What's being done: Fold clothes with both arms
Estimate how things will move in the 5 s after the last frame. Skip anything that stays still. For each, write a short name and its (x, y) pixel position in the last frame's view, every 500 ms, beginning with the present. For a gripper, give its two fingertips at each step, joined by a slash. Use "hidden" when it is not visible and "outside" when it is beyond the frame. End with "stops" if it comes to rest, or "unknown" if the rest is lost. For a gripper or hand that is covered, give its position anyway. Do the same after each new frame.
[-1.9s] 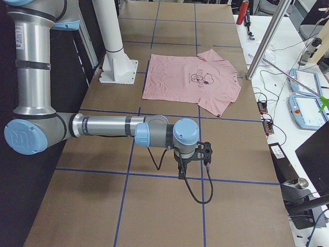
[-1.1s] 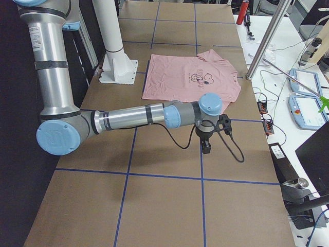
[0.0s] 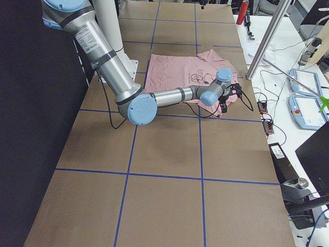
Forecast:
robot's left gripper: (204, 6)/(202, 10) (205, 6)/(203, 10) (205, 6)/(203, 10) (205, 6)/(203, 9) (205, 6)/(203, 9) (205, 6)/(203, 9) (205, 6)/(203, 10) (205, 6)/(203, 10) (205, 6)/(203, 10) (206, 12)/(205, 17) (204, 34)/(206, 39)
robot's right gripper: (220, 101)/(223, 112) (219, 106)/(221, 117) (217, 110)/(219, 120) (217, 113)/(219, 119) (218, 114)/(219, 116) (219, 107)/(219, 107) (214, 94)/(214, 94) (218, 84)/(218, 84) (219, 82)/(219, 82) (214, 73)/(217, 81) (201, 71)/(201, 80)

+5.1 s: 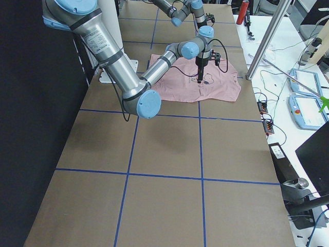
robot's left gripper: (205, 38)/(207, 43) (210, 45)/(212, 50) (211, 47)/(213, 52) (212, 48)/(213, 52) (212, 50)/(213, 53) (212, 51)/(213, 52) (214, 52)/(214, 52) (212, 61)/(212, 61) (211, 66)/(211, 66) (211, 64)/(213, 67) (200, 55)/(203, 59)
robot's right gripper: (199, 73)/(199, 83) (194, 80)/(193, 90) (193, 81)/(192, 91) (193, 81)/(192, 91) (193, 81)/(192, 91) (193, 82)/(192, 92) (193, 81)/(192, 91) (193, 81)/(192, 92) (193, 81)/(192, 91) (194, 81)/(193, 91) (188, 85)/(187, 96)

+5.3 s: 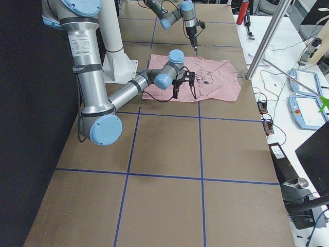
robot's left gripper: (194, 49)/(196, 52) (183, 40)/(185, 44) (182, 40)/(184, 44) (182, 40)/(183, 44) (182, 40)/(183, 44) (182, 40)/(183, 44) (182, 41)/(183, 45) (181, 42)/(182, 46) (180, 42)/(181, 46) (175, 44)/(176, 48) (159, 51)/(161, 55)
robot's right gripper: (178, 87)/(177, 98) (158, 87)/(156, 97) (149, 92)/(146, 102) (148, 93)/(145, 102) (147, 93)/(144, 102) (146, 96)/(144, 102) (145, 96)/(144, 101) (145, 96)/(144, 100) (144, 98)/(144, 98) (146, 95)/(145, 95) (146, 92)/(146, 93)

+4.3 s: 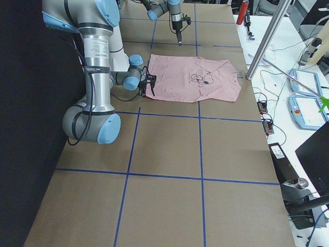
pink Snoopy T-shirt: (191, 79) (191, 79) (192, 79) (192, 79) (192, 79) (191, 79) (191, 79) (190, 78) (180, 77) (172, 75) (175, 76)
robot's left gripper: (179, 43)/(180, 47) (165, 48)/(168, 52) (154, 53)/(157, 58) (152, 53)/(155, 58) (151, 53)/(154, 58) (151, 55)/(153, 58) (152, 57)/(152, 57) (151, 55)/(151, 55) (143, 47)/(143, 47) (127, 38)/(127, 38) (140, 37)/(140, 37)
robot's right gripper: (145, 96)/(145, 96) (146, 93)/(146, 93) (146, 92)/(146, 92) (146, 91)/(146, 92) (147, 91)/(147, 91) (147, 91)/(147, 92) (147, 92)/(147, 92) (145, 89)/(145, 89) (134, 83)/(134, 83) (126, 76)/(126, 77) (140, 75)/(140, 75)

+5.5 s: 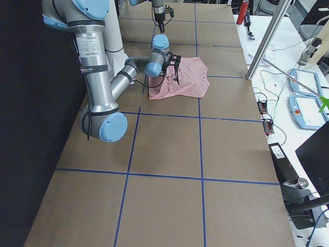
robot's left gripper: (163, 37)/(163, 37) (182, 44)/(182, 44) (191, 47)/(191, 47) (193, 49)/(193, 49) (193, 50)/(194, 50) (193, 50)/(193, 50) (192, 47)/(195, 51) (191, 46)/(195, 51) (190, 46)/(193, 51) (188, 47)/(192, 52) (187, 48)/(191, 53)
robot's right gripper: (165, 74)/(165, 74) (186, 78)/(186, 78) (196, 84)/(196, 84) (199, 87)/(199, 87) (198, 87)/(198, 87) (196, 87)/(196, 88) (197, 85)/(195, 91) (194, 79)/(190, 89) (178, 82)/(174, 92) (169, 88)/(166, 98) (167, 91)/(164, 99)

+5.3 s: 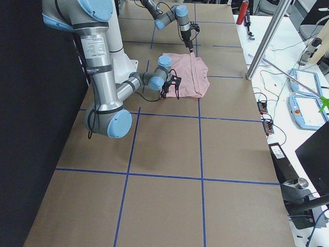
pink Snoopy T-shirt: (184, 76) (181, 78) (177, 80) (174, 82) (169, 84) (165, 86) stops
robot's left gripper: (187, 48)/(191, 53) (187, 48)/(191, 53) (187, 48)/(191, 53) (187, 49)/(190, 53) (185, 49)/(188, 53) (170, 55)/(174, 59) (157, 59)/(163, 64) (155, 59)/(160, 64) (155, 60)/(160, 64) (158, 62)/(159, 63) (162, 61)/(162, 61)
robot's right gripper: (167, 92)/(164, 98) (165, 95)/(165, 95) (163, 97)/(163, 98) (145, 99)/(145, 99) (131, 93)/(129, 97) (141, 86)/(136, 95) (148, 79)/(143, 89) stops

